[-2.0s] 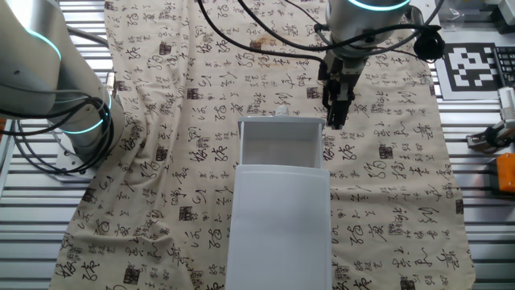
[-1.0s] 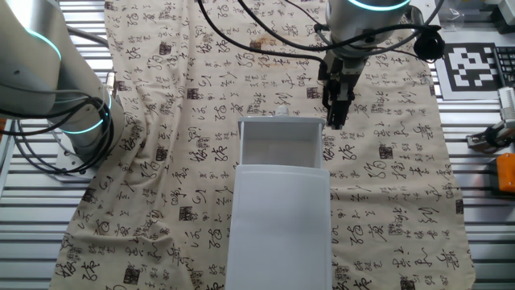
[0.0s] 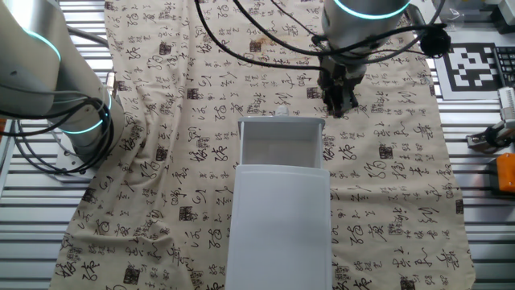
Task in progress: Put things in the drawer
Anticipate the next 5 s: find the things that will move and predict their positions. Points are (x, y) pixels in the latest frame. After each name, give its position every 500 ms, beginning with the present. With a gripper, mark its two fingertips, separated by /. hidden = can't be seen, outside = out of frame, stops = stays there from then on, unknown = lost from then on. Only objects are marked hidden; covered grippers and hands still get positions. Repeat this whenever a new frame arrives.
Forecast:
gripper: (325, 93)/(332, 115) (338, 98)/(339, 99) (353, 77)/(353, 77) (361, 58)/(361, 58) (364, 59)/(364, 59) (364, 63)/(364, 63) (363, 63)/(363, 63) (364, 63)/(364, 63) (359, 59)/(360, 62) (350, 59)/(353, 75) (346, 58)/(351, 85)

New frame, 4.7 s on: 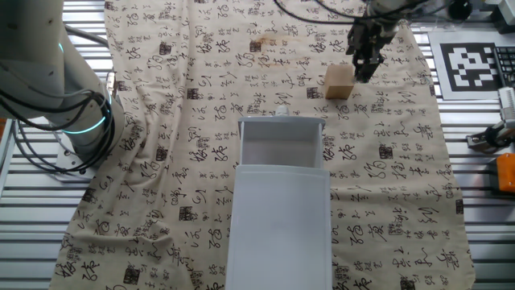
wooden block: (339, 81) (339, 81) (339, 81) (338, 80) (333, 78) (323, 77) (313, 83) (314, 82) (314, 83) (314, 85) (311, 92)
gripper: (349, 57)/(353, 79) (345, 60)/(351, 87) (341, 65)/(347, 92) (340, 69)/(344, 89) (336, 59)/(344, 79) (324, 61)/(335, 82) (313, 65)/(326, 88) (313, 66)/(326, 88) (316, 65)/(327, 88) (315, 66)/(327, 88) (311, 72)/(325, 96)

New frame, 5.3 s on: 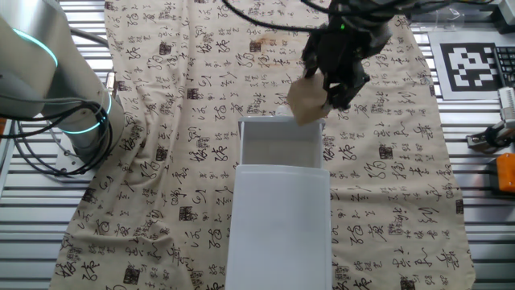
wooden block: (308, 100) (295, 124) (296, 129) (296, 135) (295, 139) (291, 143) (288, 147) stops
gripper: (309, 80)/(325, 105) (296, 104)/(314, 130) (301, 112)/(317, 138) (298, 117)/(312, 144) (295, 122)/(309, 149) (291, 130)/(303, 156) (290, 131)/(303, 157) (290, 132)/(304, 157) (290, 132)/(305, 158) (294, 115)/(307, 141) (304, 96)/(310, 109)

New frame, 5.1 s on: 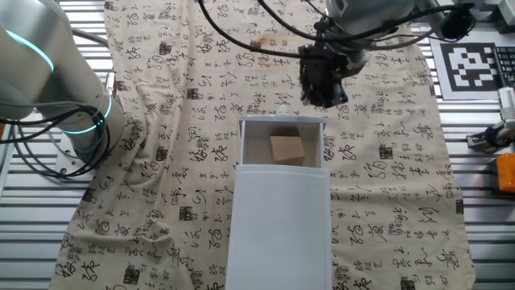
gripper: (305, 95)/(309, 106) (306, 91)/(306, 91) (299, 89)/(299, 89) (287, 96)/(287, 96) (283, 98)/(283, 98) (282, 98)/(282, 98) (279, 99)/(279, 99) (278, 107)/(278, 107) (278, 108)/(278, 108) (280, 104)/(280, 104) (285, 106)/(285, 106)

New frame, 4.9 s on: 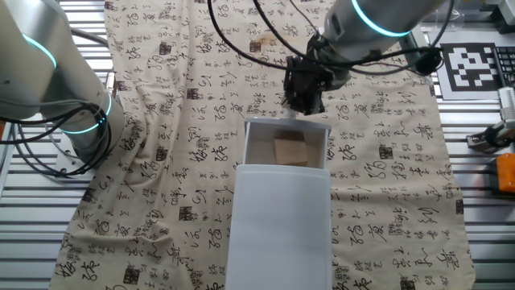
wooden block: (291, 153) (291, 156) (291, 159) (291, 160) (290, 164) (288, 169) (287, 172) hidden hidden hidden hidden
white plastic drawer: (285, 160) (286, 163) (286, 164) (286, 165) (285, 169) (283, 173) (282, 178) (282, 187) (282, 194) (282, 200) (282, 206)
gripper: (285, 104)/(285, 104) (285, 108)/(285, 108) (284, 109)/(284, 109) (281, 113)/(281, 113) (280, 120)/(280, 120) (277, 126)/(277, 126) (276, 133)/(276, 133) (273, 142)/(273, 142) (270, 150)/(270, 150) (266, 159)/(266, 159) (264, 162)/(264, 162)

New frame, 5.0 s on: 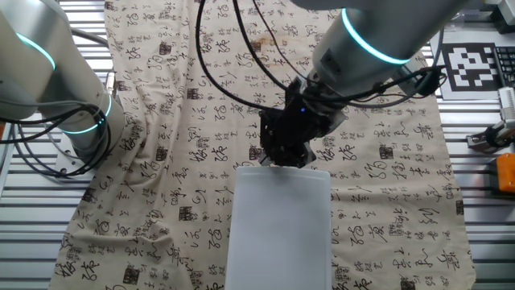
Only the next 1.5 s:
gripper: (264, 162)/(264, 162) (265, 163)/(265, 163) (270, 154)/(270, 154) (282, 129)/(282, 129)

